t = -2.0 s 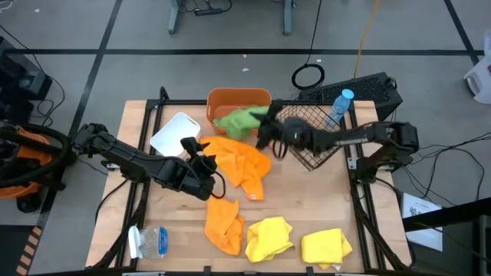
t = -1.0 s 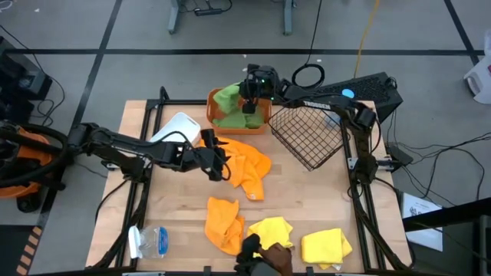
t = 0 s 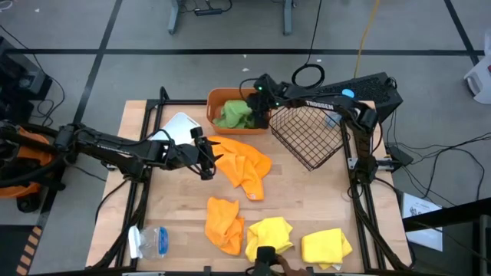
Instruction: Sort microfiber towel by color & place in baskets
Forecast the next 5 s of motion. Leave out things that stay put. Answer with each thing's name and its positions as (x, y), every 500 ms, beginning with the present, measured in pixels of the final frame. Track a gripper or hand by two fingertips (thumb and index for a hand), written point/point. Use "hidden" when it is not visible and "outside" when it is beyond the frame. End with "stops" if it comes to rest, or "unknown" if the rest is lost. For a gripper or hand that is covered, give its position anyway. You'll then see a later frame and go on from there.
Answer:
orange towel: (239, 163) (239, 163) (239, 163) (239, 163) (239, 163) (239, 163) (239, 163) (239, 163) (242, 168) (246, 176) (249, 182)
human hand: (272, 268)/(278, 257) (287, 273)/(292, 269) outside outside outside outside outside outside outside outside outside
robot's left gripper: (221, 143)/(223, 154) (221, 144)/(223, 155) (221, 144)/(223, 155) (222, 147)/(224, 158) (226, 149)/(227, 159) (232, 153)/(234, 164) (233, 155)/(237, 169) (235, 159)/(237, 174) (240, 165)/(240, 168) (243, 169)/(243, 169) (240, 174)/(240, 174)
robot's right gripper: (251, 115)/(252, 106) (258, 115)/(260, 104) (246, 111)/(246, 110) (247, 117)/(247, 117) (250, 120)/(251, 117) (265, 165)/(266, 160) (264, 184)/(265, 179) (263, 201)/(263, 195) (264, 206)/(265, 200) (266, 196)/(267, 191) (263, 195)/(264, 189)

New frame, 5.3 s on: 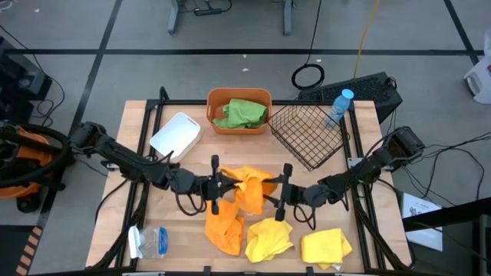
orange towel: (250, 186) (252, 190) (254, 196) (256, 195) (257, 186) (258, 191) (260, 200) (260, 203) (259, 205) (259, 202) (248, 187)
robot's left gripper: (242, 183)/(242, 184) (246, 193)/(246, 194) (253, 194)/(253, 195) (250, 206)/(249, 207) (247, 193)/(245, 201) (232, 190)/(231, 205) (245, 188)/(242, 208) (254, 192)/(249, 212) (253, 198)/(250, 207) (251, 198)/(251, 199) (243, 177)/(243, 177)
robot's right gripper: (258, 193)/(260, 181) (253, 197)/(257, 174) (251, 199)/(250, 178) (250, 190)/(250, 189) (253, 183)/(253, 182) (255, 187)/(255, 187) (257, 201)/(257, 201) (254, 199)/(254, 198) (254, 198)/(254, 198) (257, 195)/(258, 186) (266, 201)/(271, 186)

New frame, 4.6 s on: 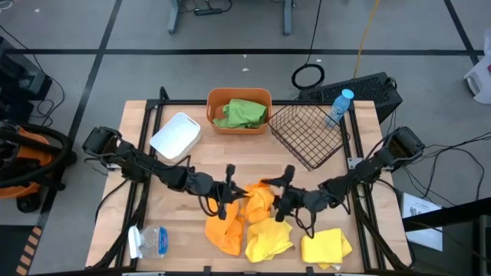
orange towel: (259, 201) (246, 184) (245, 177) (242, 177) (240, 176) (266, 152) (295, 130) (301, 126) (298, 128) (295, 131) (296, 133)
robot's left gripper: (251, 196)/(250, 196) (243, 177)/(243, 177) (242, 171)/(242, 171) (241, 176)/(241, 176) (241, 180)/(241, 180) (233, 161)/(237, 176) (236, 152)/(240, 169) (239, 149)/(243, 165) (243, 161)/(244, 178) (243, 170)/(242, 187) (243, 171)/(242, 188)
robot's right gripper: (259, 193)/(261, 182) (266, 202)/(272, 186) (255, 207)/(261, 187) (242, 186)/(252, 170) (243, 180)/(243, 179) (265, 159)/(266, 159) (313, 123)/(313, 123) (301, 128)/(302, 128) (298, 130)/(299, 130) (297, 131)/(304, 126) (299, 135)/(302, 132)

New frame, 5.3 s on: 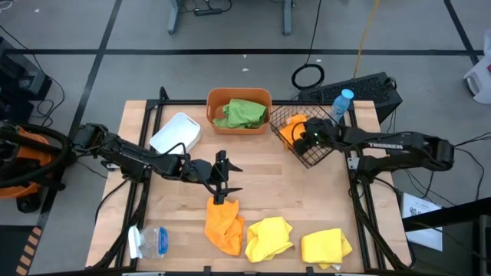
orange towel: (296, 131) (306, 131) stops
robot's left gripper: (243, 172)/(242, 189) (242, 175)/(240, 193) (237, 156)/(239, 172) (229, 137)/(231, 144) (225, 133)/(226, 136) (224, 131)/(226, 134) (215, 135)/(217, 141) (218, 130)/(220, 136) (221, 198)/(219, 204) (218, 220)/(214, 237) (226, 222)/(225, 227)
robot's right gripper: (302, 135)/(302, 135) (302, 131)/(302, 131) (301, 140)/(301, 140) (301, 149)/(301, 149) (300, 153)/(300, 153) (293, 154)/(293, 154) (288, 160)/(288, 160) (288, 165)/(288, 165) (287, 172)/(287, 172) (279, 183)/(279, 183) (279, 186)/(279, 186)

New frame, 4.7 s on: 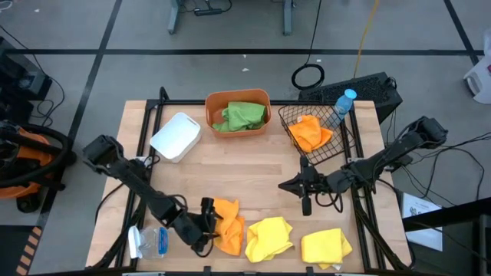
orange towel: (226, 225) (232, 216) (242, 186) (245, 174) (247, 173) (260, 166) (273, 158) (297, 123) (307, 127) (312, 134) (314, 137)
robot's left gripper: (223, 219)/(220, 236) (228, 218)/(228, 219) (237, 183)/(237, 183) (241, 174)/(241, 174) (242, 176)/(242, 177) (242, 177)/(242, 178) (241, 165)/(242, 179) (241, 164)/(242, 179) (242, 169)/(242, 185) (244, 174)/(243, 189) (245, 175)/(244, 191)
robot's right gripper: (279, 186)/(279, 186) (278, 186)/(278, 186) (271, 184)/(271, 181) (248, 186)/(255, 165) (246, 181)/(250, 167) (248, 178)/(249, 177) (275, 153)/(275, 153) (306, 112)/(306, 112) (316, 115)/(316, 115) (316, 127)/(316, 127) (318, 126)/(318, 126)

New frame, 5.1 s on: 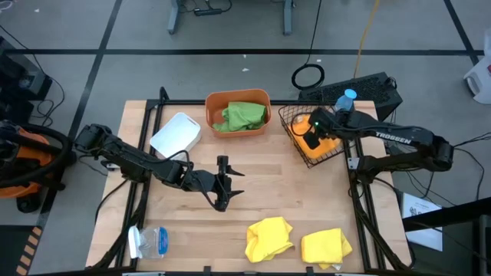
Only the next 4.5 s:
robot's left gripper: (245, 175)/(244, 191) (245, 175)/(245, 190) (245, 175)/(244, 191) (245, 176)/(244, 191) (245, 177)/(244, 192) (245, 177)/(244, 193) (245, 180)/(244, 195) (246, 181)/(244, 196) (243, 204)/(239, 220) (251, 219)/(246, 239)
robot's right gripper: (318, 128)/(318, 128) (317, 136)/(317, 136) (317, 136)/(320, 134) (324, 126)/(334, 121) (315, 136)/(320, 133) (321, 137)/(321, 137) (319, 133)/(319, 133) (311, 128)/(312, 128) (288, 161)/(288, 161) (284, 203)/(284, 203)

